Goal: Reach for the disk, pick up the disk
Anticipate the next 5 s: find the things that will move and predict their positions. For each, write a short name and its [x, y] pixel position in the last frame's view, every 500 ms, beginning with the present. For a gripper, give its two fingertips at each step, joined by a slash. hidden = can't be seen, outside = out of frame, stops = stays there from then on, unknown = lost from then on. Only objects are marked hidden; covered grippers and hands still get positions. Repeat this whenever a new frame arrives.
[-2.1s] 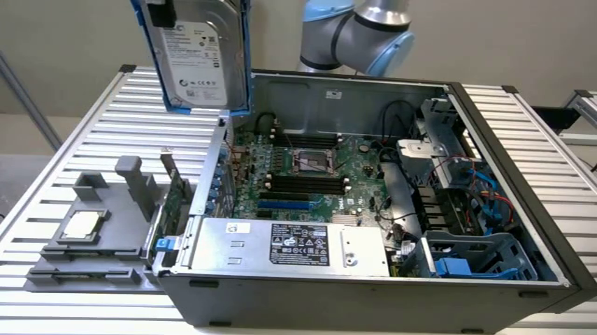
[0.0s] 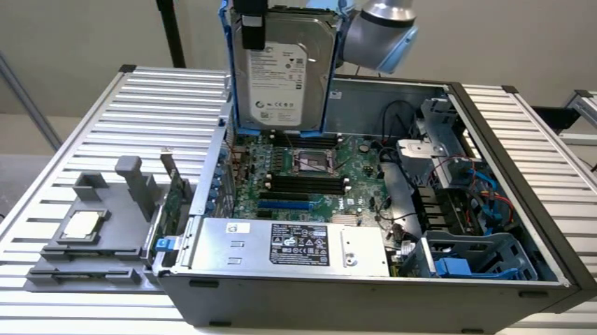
hard disk in blue caddy: [282, 71] [302, 79] [325, 88] [347, 95] [371, 102] [395, 107] [418, 112] [441, 117] [467, 123] [488, 131] [506, 140]
black robot gripper: [253, 49]/[255, 41] [275, 58]/[276, 49] [300, 67]/[300, 58] [324, 75]/[323, 66] [348, 81]/[346, 72] [374, 87]/[371, 78] [400, 94]/[396, 84] [426, 100]/[422, 90] [454, 107]/[449, 97] [479, 115]/[472, 105] [500, 125]/[493, 114]

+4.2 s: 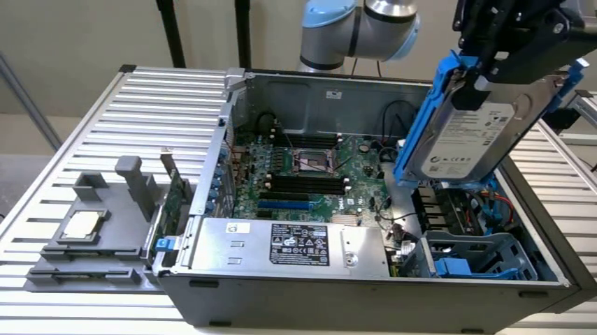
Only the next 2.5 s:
hard disk in blue caddy: [478, 126] [495, 134] [512, 144] [524, 154] [534, 165] [541, 173]
black robot gripper: [465, 110]/[460, 100] [487, 119]/[481, 108] [508, 129]/[500, 118] [524, 140]/[516, 129] [537, 153]/[528, 141] [547, 163]/[538, 151]

